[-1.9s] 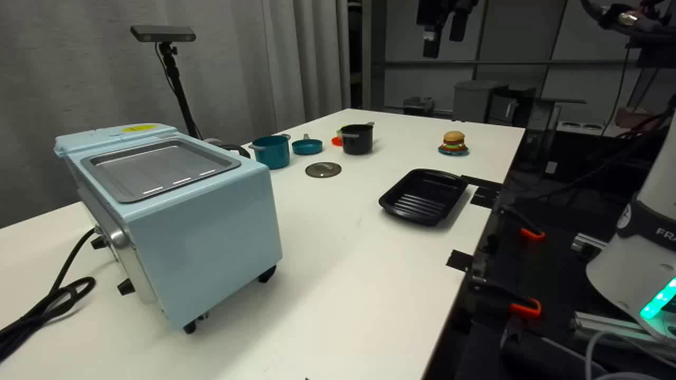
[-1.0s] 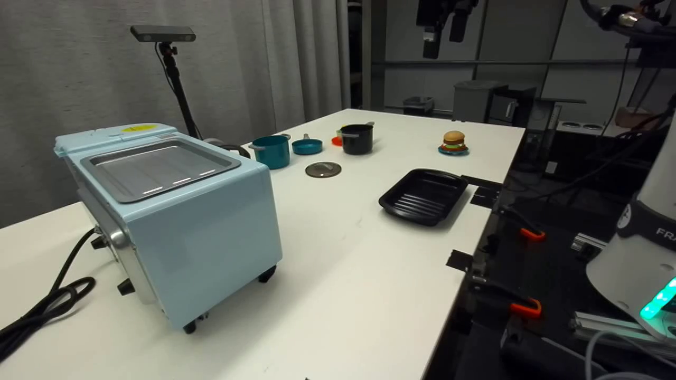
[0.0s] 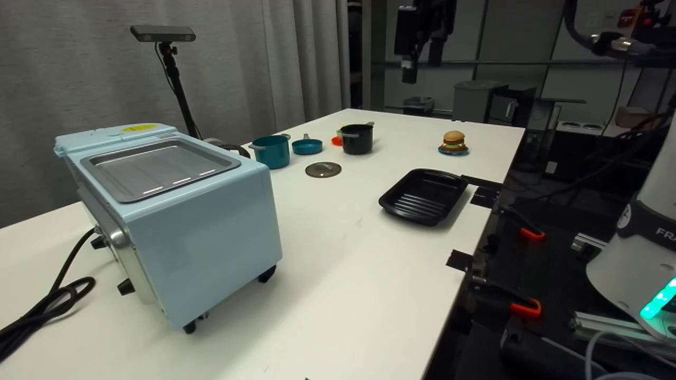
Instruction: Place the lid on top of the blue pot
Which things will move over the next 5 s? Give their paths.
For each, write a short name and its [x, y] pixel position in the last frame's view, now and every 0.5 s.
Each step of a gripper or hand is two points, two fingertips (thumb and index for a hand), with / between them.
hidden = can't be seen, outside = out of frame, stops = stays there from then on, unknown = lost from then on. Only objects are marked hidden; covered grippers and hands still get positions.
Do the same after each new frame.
gripper: [433, 64]/[411, 80] [403, 99]/[383, 115] [383, 112]/[367, 126] [370, 128]/[354, 140] [363, 136]/[345, 148] [363, 136]/[345, 148] [381, 113]/[364, 122] [378, 109]/[362, 118] [378, 109]/[361, 118] [377, 109]/[361, 118] [368, 116]/[352, 126]

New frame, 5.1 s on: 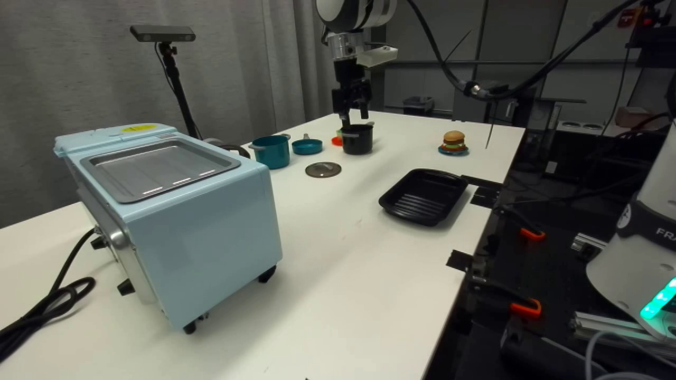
round glass pot lid: [323, 170] [323, 170] [323, 170] [323, 170] [323, 170] [324, 170] [326, 167] [324, 163] [321, 153] [314, 128] [302, 125]
gripper: [365, 118]/[348, 127] [352, 130]/[335, 140] [339, 136]/[322, 146] [335, 149]/[318, 159] [333, 159]/[317, 170] [329, 160]/[321, 164] [328, 162]/[325, 163] [327, 162]/[324, 164] [324, 147]/[321, 148] [318, 120]/[315, 121] [301, 117]/[298, 118]

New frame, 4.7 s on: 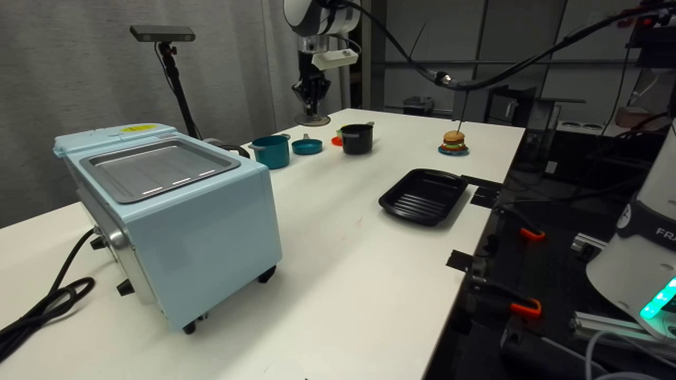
round glass pot lid: [312, 119] [297, 128] [286, 132] [280, 130] [275, 128] [272, 131] [270, 139] stops
human operator's hand: outside outside [615, 43]/[598, 51] [604, 52]/[587, 58] [593, 60]/[577, 66] [586, 65]/[571, 70] [583, 66]/[567, 72] [582, 65]/[567, 72] outside outside outside
gripper: [314, 113]/[311, 114] [295, 121]/[292, 122] [287, 127]/[284, 128] [282, 121]/[278, 122] [274, 114]/[271, 115] [274, 129]/[271, 130] [274, 133]/[270, 134] [275, 131]/[268, 133] [281, 125]/[260, 130] [283, 119]/[260, 125] [295, 98]/[272, 103]

